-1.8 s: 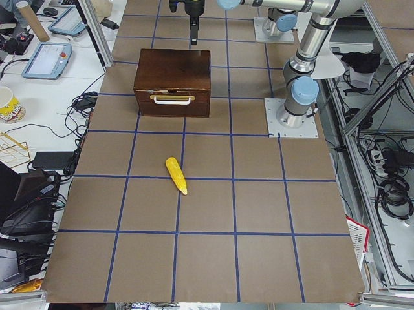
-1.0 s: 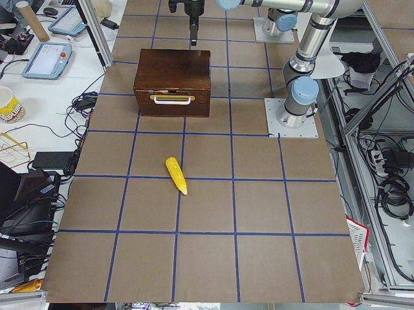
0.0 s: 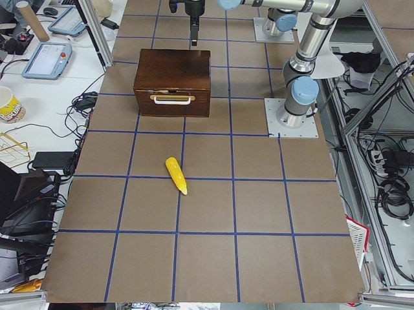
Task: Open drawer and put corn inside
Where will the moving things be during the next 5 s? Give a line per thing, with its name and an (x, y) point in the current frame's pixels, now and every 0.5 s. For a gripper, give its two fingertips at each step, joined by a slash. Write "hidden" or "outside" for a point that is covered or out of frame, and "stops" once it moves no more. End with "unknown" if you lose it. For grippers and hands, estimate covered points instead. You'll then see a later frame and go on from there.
robot's left gripper: (194, 46)/(195, 33) (194, 46)/(195, 33) (194, 46)/(194, 33) (194, 47)/(194, 34) (194, 48)/(195, 35) (190, 57)/(192, 44) (184, 77)/(187, 61) (180, 95)/(183, 78) (173, 109)/(176, 91) (171, 114)/(174, 96) (168, 116)/(170, 98)

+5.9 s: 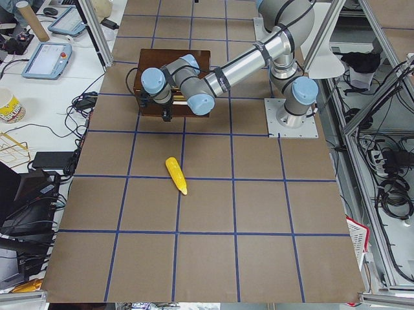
wooden drawer with white handle: (172, 95) (172, 95) (172, 95) (172, 95) (172, 96) (172, 98) (171, 102) (171, 104) (171, 106) stops
robot's left gripper: (170, 117)/(171, 100) (171, 118)/(172, 101) (171, 119)/(172, 101) (171, 119)/(172, 101) (169, 121)/(170, 103) (166, 126)/(168, 108) (166, 129)/(167, 112) (166, 133)/(168, 116) (167, 136)/(168, 118) stops

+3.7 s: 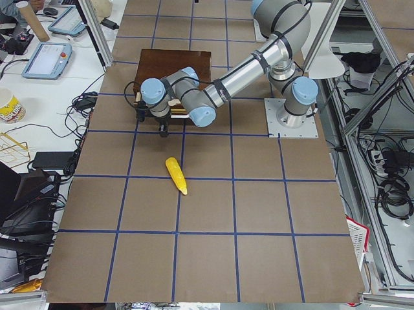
robot's left gripper: (167, 134)/(168, 117) (167, 137)/(168, 119) (167, 139)/(168, 121) (167, 138)/(167, 120) (164, 141)/(167, 123) (167, 155)/(176, 138) (169, 165)/(184, 151) (165, 174)/(183, 165) (165, 173)/(184, 167) stops

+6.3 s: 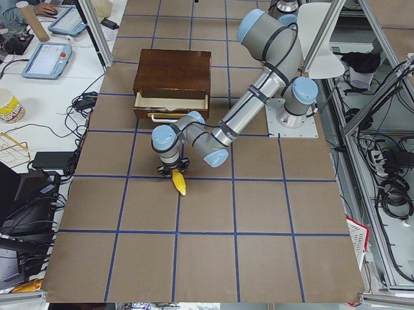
yellow corn cob: (177, 176) (173, 168) (169, 150) (166, 121) (169, 104) (171, 89) (172, 91) (172, 94) (172, 99) (173, 103) (173, 106)
robot's left gripper: (173, 176)/(181, 173) (169, 172)/(177, 170) (164, 153)/(171, 150) (161, 118)/(166, 114) (166, 97)/(169, 92) (169, 93)/(170, 88) (171, 95)/(171, 90) (171, 98)/(172, 92) (170, 101)/(171, 86) (169, 97)/(171, 81) (173, 78)/(176, 63)

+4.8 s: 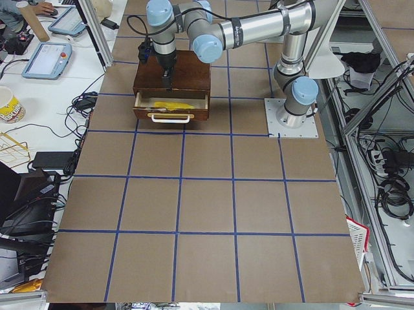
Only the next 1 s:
robot's left gripper: (170, 90)/(172, 74) (180, 62)/(183, 48) (192, 45)/(195, 31)

